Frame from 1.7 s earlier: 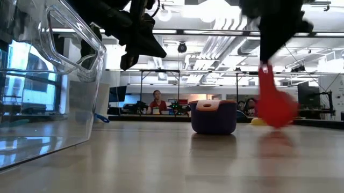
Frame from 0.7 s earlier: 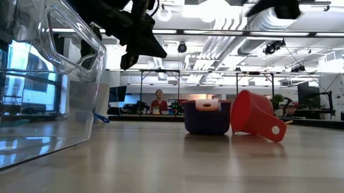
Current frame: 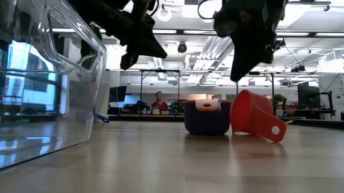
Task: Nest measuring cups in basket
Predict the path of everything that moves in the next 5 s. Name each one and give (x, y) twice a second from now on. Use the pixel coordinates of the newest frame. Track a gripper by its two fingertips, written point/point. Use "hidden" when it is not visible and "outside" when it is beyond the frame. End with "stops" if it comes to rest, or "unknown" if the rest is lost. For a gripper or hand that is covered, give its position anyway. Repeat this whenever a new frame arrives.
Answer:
red measuring cup: (255, 116) (283, 118) (310, 121) (321, 122) (321, 122) (292, 112) (244, 94) (213, 83) (209, 96) (208, 110) (208, 110)
robot's left gripper: (166, 57)/(166, 57) (168, 54)/(168, 54) (169, 53)/(169, 53) (169, 53)/(169, 53) (169, 53)/(169, 53) (166, 22)/(166, 22) outside (149, 10)/(149, 10) stops
robot's right gripper: (232, 81)/(232, 82) (265, 90)/(265, 90) (293, 68)/(293, 68) outside (335, 111)/outside outside (242, 77)/(242, 77) (224, 95)/(224, 95) (219, 97)/(228, 101) (244, 70)/(262, 77) (270, 69)/(288, 70)

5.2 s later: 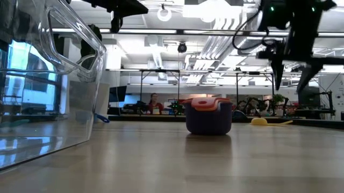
teal measuring cup: (9, 124) (9, 124) (9, 124) (9, 124) (9, 124) (9, 124) (14, 121) (23, 114) (42, 104) (102, 79) (141, 45)
robot's left gripper: (148, 12)/(148, 12) (148, 17)/(148, 17) (146, 30)/(147, 29) (71, 66)/(66, 48) (32, 117)/(2, 106) (31, 130)/outside (24, 135)/outside (30, 131)/(29, 130) (104, 73)/(104, 73) (138, 44)/(138, 44) (146, 29)/(146, 29)
robot's right gripper: (277, 91)/(296, 94) (243, 92)/(256, 101) (231, 78)/(241, 90) (231, 79)/(241, 90) (231, 79)/(242, 90) (231, 80)/(242, 90) (231, 80)/(242, 90) (231, 79)/(242, 90) (231, 79)/(241, 90) (228, 75)/(238, 87) (215, 38)/(218, 54)

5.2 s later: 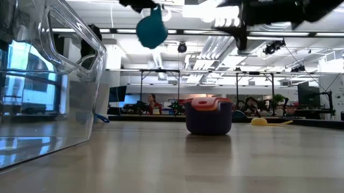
teal measuring cup: (152, 29) (160, 20) (168, 10) (174, 8) (217, 32) (217, 35) (200, 60) (203, 73) (208, 84) (209, 100) (209, 106)
robot's left gripper: (156, 7)/(156, 7) outside outside outside outside outside outside outside outside outside outside
robot's right gripper: (210, 8)/(210, 26) (195, 1)/(192, 19) outside/(175, 3) outside/(174, 2) (217, 24)/(216, 24) (224, 46)/(224, 46) (215, 81)/(215, 81) (228, 90)/(227, 89) (223, 99)/(218, 98) (234, 92)/(212, 90) (249, 79)/(248, 79)

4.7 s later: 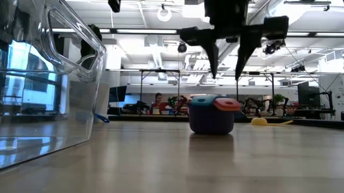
red measuring cup: (214, 110) (214, 110) (214, 110) (210, 110) (205, 111) (202, 112) (203, 112) (205, 112) (213, 111) (218, 110) (218, 110)
purple measuring cup: (212, 118) (212, 118) (212, 118) (208, 117) (205, 114) (207, 112) (207, 112) (207, 113) (214, 116) (218, 117) (218, 117)
orange measuring cup: (213, 113) (213, 113) (213, 113) (210, 113) (205, 112) (204, 112) (205, 112) (206, 112) (213, 113) (218, 113) (218, 113)
teal measuring cup: (209, 106) (209, 106) (209, 106) (209, 106) (204, 108) (197, 113) (197, 113) (201, 111) (215, 107) (220, 106) (220, 106)
robot's left gripper: outside (144, 27)/(144, 27) (160, 89)/(160, 89) (181, 100)/(181, 100) (192, 112)/(192, 112) (185, 93)/(185, 93) (185, 102)/(185, 102) (202, 93)/(202, 93) (205, 94)/(205, 94) (180, 37)/(180, 37) (168, 19)/(168, 19)
robot's right gripper: (234, 81)/(214, 80) (264, 71)/(264, 71) (254, 99)/(254, 99) (235, 123)/(235, 123) (208, 106)/(208, 106) (222, 107)/(222, 107) (229, 114)/(229, 114) (221, 124)/(221, 124) (233, 121)/(233, 121) (252, 85)/(252, 85) (274, 108)/(291, 116)

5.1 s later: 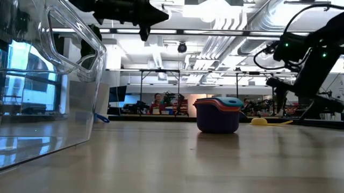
green measuring cup: hidden hidden hidden hidden hidden hidden hidden (341, 63) (269, 55) (227, 76) (222, 90)
robot's left gripper: (169, 17)/(169, 17) (170, 11)/(170, 10) (170, 14)/(170, 14) (170, 17)/(170, 17) (170, 18)/(170, 18) (170, 18)/(170, 18) (170, 18)/(170, 18) (168, 14)/(168, 14) outside outside outside
robot's right gripper: (278, 113)/(297, 122) (281, 118)/(301, 127) (280, 117)/(299, 126) (290, 71)/(304, 85) outside outside outside outside (244, 46)/(245, 46) (209, 70)/(210, 71) (205, 78)/(212, 79)

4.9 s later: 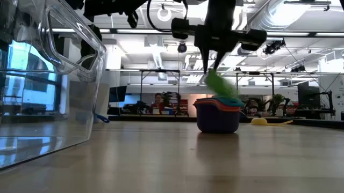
green measuring cup: (221, 86) (224, 103) stops
yellow measuring spoon: (266, 122) (266, 122) (266, 122) (266, 122) (265, 122) (264, 122) (264, 122) (247, 88) (232, 61) (223, 65) (220, 69)
robot's left gripper: outside outside outside (153, 4)/(153, 3) (158, 7)/(158, 6) stops
robot's right gripper: (205, 75)/(210, 76) (209, 79)/(222, 81) (240, 76)/(256, 74) (271, 94)/(289, 96) (284, 118)/(300, 124) (280, 119)/(293, 127) (288, 127)/(292, 129) (257, 90)/(257, 90) (234, 35)/(234, 35) (219, 35)/(219, 35) (217, 34)/(217, 34)

